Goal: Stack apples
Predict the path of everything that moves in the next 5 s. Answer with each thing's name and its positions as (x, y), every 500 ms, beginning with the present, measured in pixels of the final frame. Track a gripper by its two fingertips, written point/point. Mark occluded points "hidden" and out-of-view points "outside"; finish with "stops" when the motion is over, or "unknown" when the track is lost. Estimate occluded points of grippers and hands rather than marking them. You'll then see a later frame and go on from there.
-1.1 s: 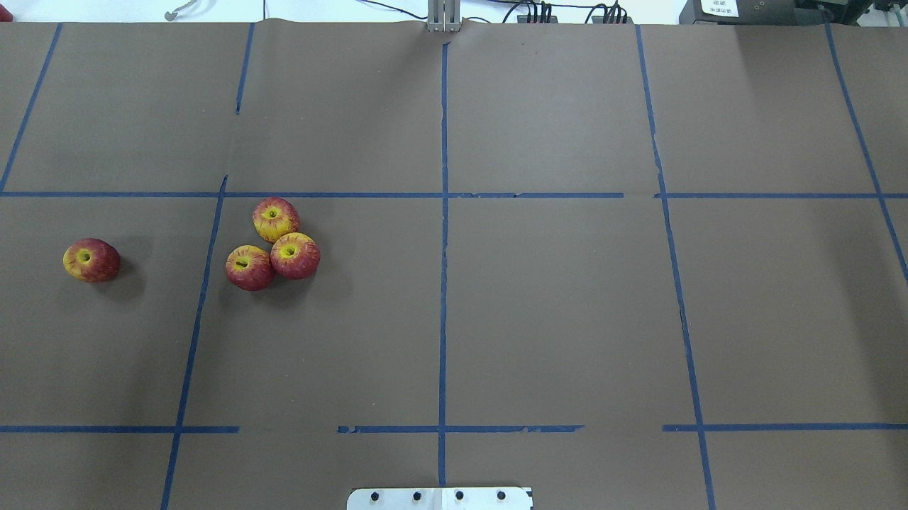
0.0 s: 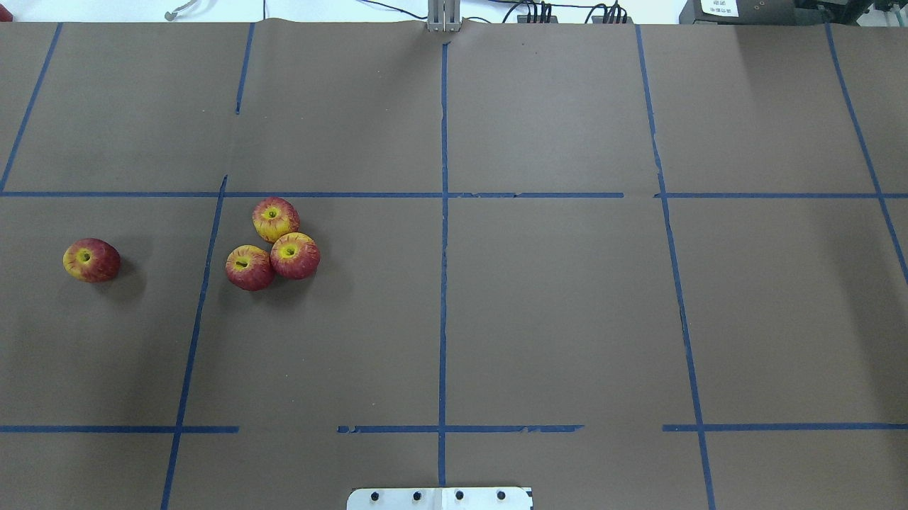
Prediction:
red-yellow apple: (91, 261) (91, 261) (91, 261) (91, 261) (91, 261) (102, 254) (163, 231) (219, 224) (251, 238) stops
robot's left gripper: outside (12, 235)/(68, 234) (48, 249)/(105, 245) (58, 253)/(114, 251) (62, 256)/(115, 254) (76, 251)/(119, 249) (156, 221)/(198, 213) (244, 234)/(284, 224) (238, 242)/(278, 232) (236, 239)/(276, 230) (235, 234)/(275, 225)

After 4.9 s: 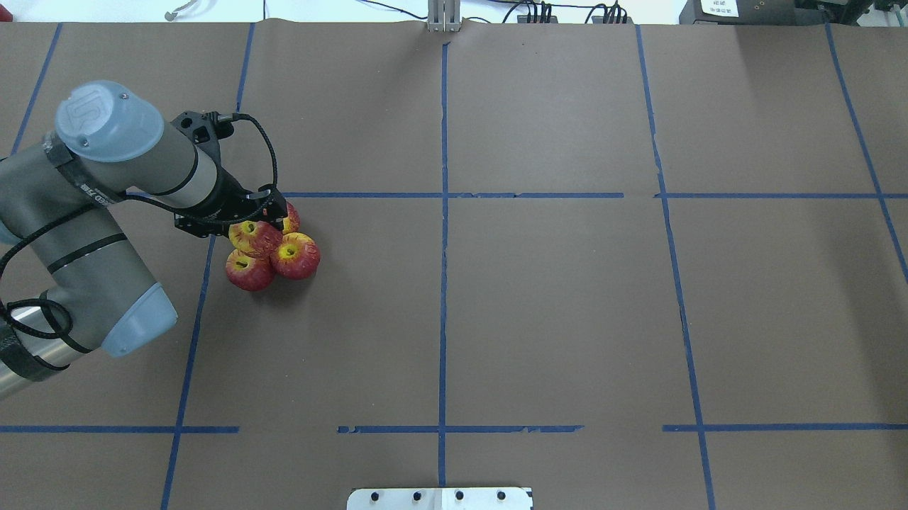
robot's left gripper: (235, 235)/(275, 226) (232, 234)/(279, 223) (217, 217)/(271, 207) (82, 148)/(144, 150) outside outside outside outside stops

